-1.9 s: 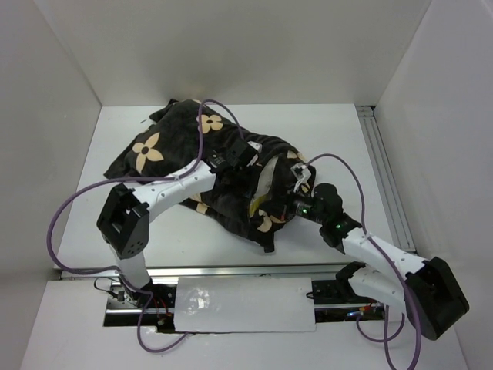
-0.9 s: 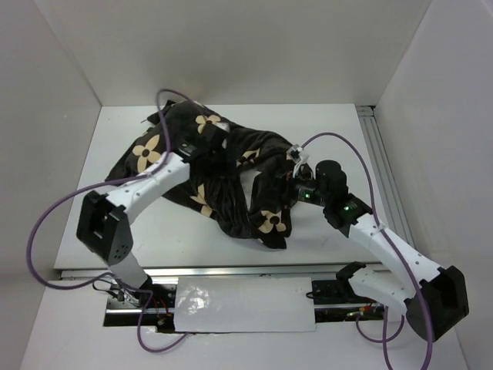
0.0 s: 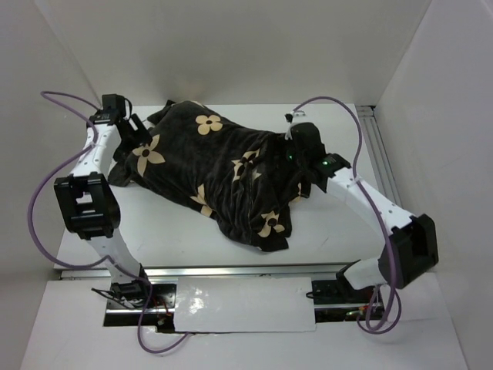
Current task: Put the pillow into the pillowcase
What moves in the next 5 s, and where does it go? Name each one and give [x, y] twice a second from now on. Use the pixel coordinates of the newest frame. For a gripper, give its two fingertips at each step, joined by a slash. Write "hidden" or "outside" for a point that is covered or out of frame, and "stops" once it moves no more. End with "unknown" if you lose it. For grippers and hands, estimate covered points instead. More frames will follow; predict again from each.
black pillowcase with tan flowers: [214, 170] [215, 170] [215, 170] [214, 173] [200, 176] [193, 177] [195, 176] [215, 163] [238, 164] [243, 166] [243, 166]
robot's left gripper: [128, 157]/[149, 145] [142, 158]/[150, 153] [148, 157]/[148, 157] [146, 158]/[146, 158] [125, 158]/[125, 158] [106, 171]/[118, 158] [120, 161]/[121, 160] [139, 160]/[139, 160] [149, 158]/[172, 145] [134, 160]/[154, 146] [138, 156]/[155, 142]
robot's right gripper: [264, 158]/[285, 157] [235, 174]/[253, 170] [241, 174]/[241, 174] [273, 184]/[273, 184] [283, 195]/[305, 199] [255, 199]/[279, 194] [211, 233]/[227, 209] [263, 191]/[264, 191] [300, 186]/[327, 185] [306, 172]/[334, 174] [347, 161]/[368, 175]

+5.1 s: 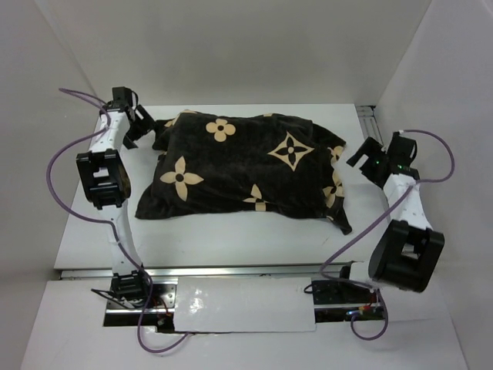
black pillowcase with tan flowers: [243, 166] [243, 166] [244, 166] [245, 152] [271, 147] [274, 155] [273, 156] [245, 167] [210, 211] stops
robot's left gripper: [137, 146]/[154, 133] [159, 137]/[175, 124] [176, 134]/[176, 134] [159, 82]/[159, 82] [134, 65]/[151, 54] [168, 115]/[187, 105] [183, 156]/[196, 152] [158, 132]/[173, 124] [129, 137]/[150, 123] [110, 165]/[129, 148] [119, 179]/[135, 164]
robot's right gripper: [348, 161]/[367, 175] [321, 133]/[340, 143] [300, 131]/[319, 138] [306, 97]/[306, 97] [342, 85]/[342, 85] [317, 104]/[339, 110] [298, 133]/[321, 135] [253, 167]/[275, 157] [234, 195]/[255, 182] [253, 171]/[277, 165] [283, 150]/[307, 154]

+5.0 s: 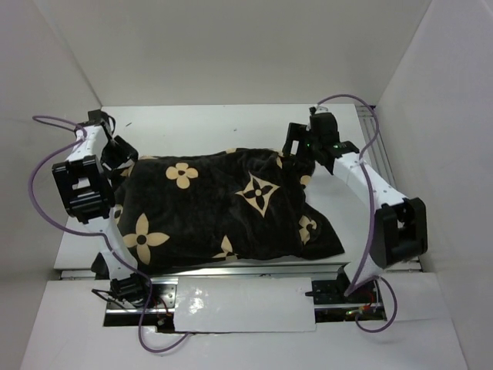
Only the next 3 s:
black pillowcase with tan flowers: [213, 210] [213, 211] [210, 197] [222, 87] [229, 153] [230, 160] [230, 160]
robot's left gripper: [119, 180]/[135, 164] [135, 179]/[135, 179] [131, 147]/[131, 147] [120, 74]/[120, 74] [120, 158]/[140, 140] [110, 154]/[131, 135] [115, 158]/[136, 139]
robot's right gripper: [283, 150]/[307, 154] [269, 166]/[290, 173] [270, 154]/[270, 154] [310, 61]/[310, 61] [319, 170]/[341, 179] [324, 147]/[347, 156] [323, 149]/[347, 157]

